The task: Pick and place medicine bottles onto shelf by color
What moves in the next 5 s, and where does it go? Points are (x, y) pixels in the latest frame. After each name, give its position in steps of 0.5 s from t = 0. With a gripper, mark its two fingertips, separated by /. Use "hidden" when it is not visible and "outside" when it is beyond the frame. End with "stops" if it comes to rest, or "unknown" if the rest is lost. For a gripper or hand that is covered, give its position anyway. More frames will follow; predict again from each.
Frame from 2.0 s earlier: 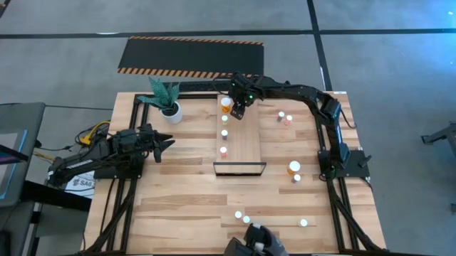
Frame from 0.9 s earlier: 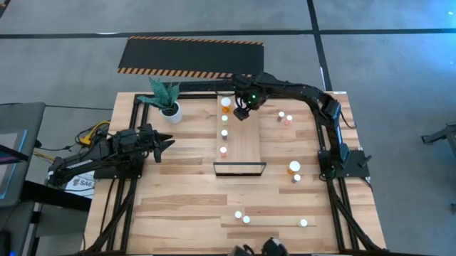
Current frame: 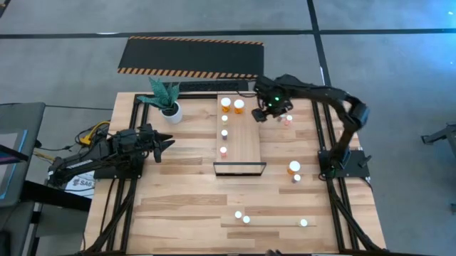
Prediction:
robot's right gripper: (261, 122)/(273, 118) (277, 125)/(290, 124) (278, 127)/(292, 126) (277, 139)/(292, 140) (283, 150)/(297, 152) (281, 159)/(296, 161) (288, 184)/(303, 189) (293, 215)/(309, 220) (292, 220)/(307, 225) (293, 222)/(305, 226) (296, 222)/(302, 225)

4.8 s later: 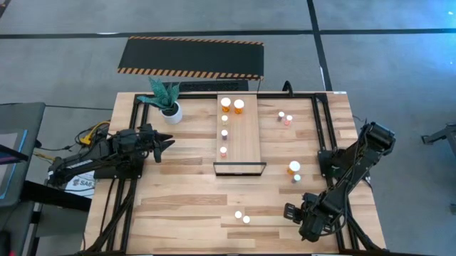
robot's right gripper: (295, 222)/(303, 225) (294, 217)/(300, 219) (292, 195)/(298, 195) (286, 177)/(292, 177) (282, 151)/(288, 150) (267, 136)/(272, 133) (252, 125)/(257, 123) (243, 124)/(248, 121) (239, 124)/(242, 120) stops

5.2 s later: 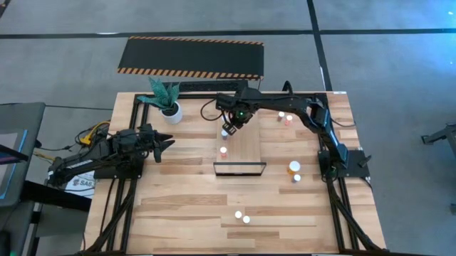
small yellow bottle with white cap: hidden hidden hidden hidden hidden hidden hidden hidden (251, 129) (261, 132) (287, 143)
robot's right gripper: (238, 125)/(242, 121) (238, 125)/(242, 121) (238, 126)/(242, 122) (237, 126)/(241, 123) (238, 127)/(242, 123) (238, 127)/(242, 123) (238, 127)/(242, 122) (240, 131)/(243, 127) (247, 130)/(252, 126) (261, 137)/(266, 134) (287, 149)/(293, 147)

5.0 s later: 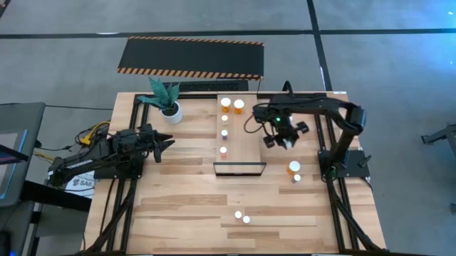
small yellow bottle with white cap: (287, 143) (301, 151) (302, 151) (300, 153) (300, 151) (301, 152) (297, 151) stops
robot's right gripper: (287, 149)/(293, 147) (301, 159)/(306, 156) (300, 158)/(305, 156) (300, 161)/(304, 159) (301, 160)/(305, 157) (303, 161)/(307, 158) (298, 160)/(303, 157) (299, 161)/(304, 158) (300, 161)/(305, 158) (298, 160)/(302, 157) (296, 159)/(301, 155)

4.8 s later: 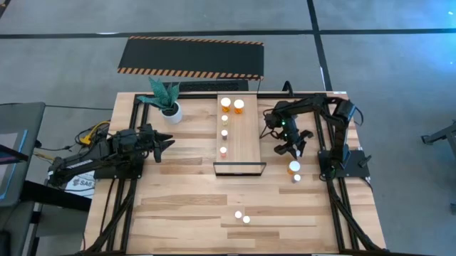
small yellow bottle with white cap: (297, 151) (296, 151) (296, 161) (296, 161) (296, 161) (295, 161) (295, 160) (306, 158) (302, 156) (293, 161) (285, 163)
robot's right gripper: (296, 159)/(301, 156) (294, 158)/(301, 155) (290, 155)/(296, 152) (290, 157)/(297, 154) (289, 159)/(296, 156) (288, 157)/(292, 156) (289, 157)/(294, 156) (304, 160)/(309, 160) (298, 158)/(302, 158) (289, 159)/(294, 160) (282, 161)/(286, 161)

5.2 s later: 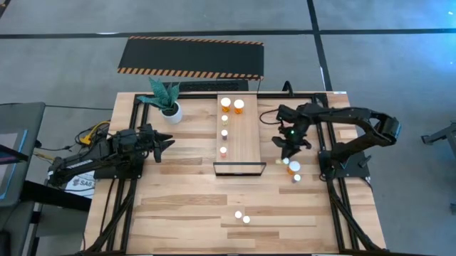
small yellow bottle with white cap: (283, 161) (281, 172) stops
robot's right gripper: (280, 159)/(283, 159) (284, 158)/(287, 158) (279, 150)/(283, 150) (285, 155)/(288, 156) (280, 162)/(283, 164) (279, 164)/(283, 169) (282, 161)/(292, 171) (289, 162)/(300, 169) (292, 154)/(307, 162) (287, 156)/(303, 162) (286, 164)/(302, 167)

